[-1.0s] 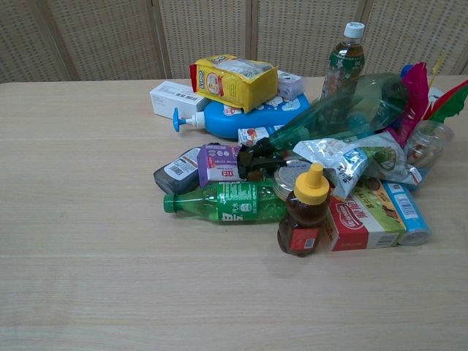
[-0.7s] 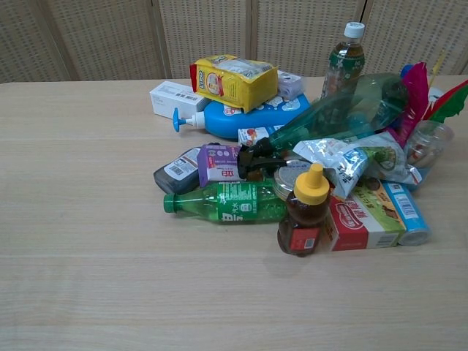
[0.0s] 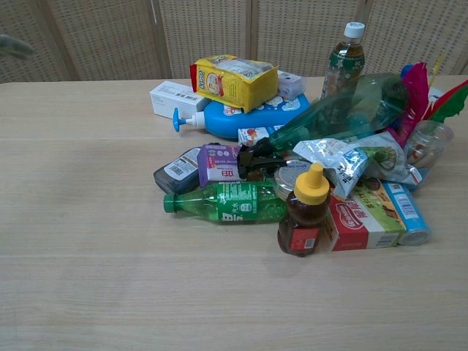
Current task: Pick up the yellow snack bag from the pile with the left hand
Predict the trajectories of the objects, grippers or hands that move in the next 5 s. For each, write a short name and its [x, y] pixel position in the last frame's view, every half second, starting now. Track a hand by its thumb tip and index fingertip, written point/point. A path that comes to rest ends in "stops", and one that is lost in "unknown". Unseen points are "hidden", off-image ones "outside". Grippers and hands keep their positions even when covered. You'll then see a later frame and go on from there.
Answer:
yellow snack bag: [235, 83] [235, 83] [235, 83] [238, 84] [234, 84] [203, 109] [203, 108] [203, 108] [203, 108] [195, 96] [181, 78]
left robot hand: [0, 105]/[34, 51] [120, 99]/[149, 50] [189, 91]/[213, 50] [227, 102]/[248, 64] [206, 119]/[237, 80] [128, 136]/[169, 91] [143, 115]/[177, 64] [164, 118]/[197, 63] [178, 130]/[216, 76] [182, 111]/[206, 69] [174, 93]/[186, 48]

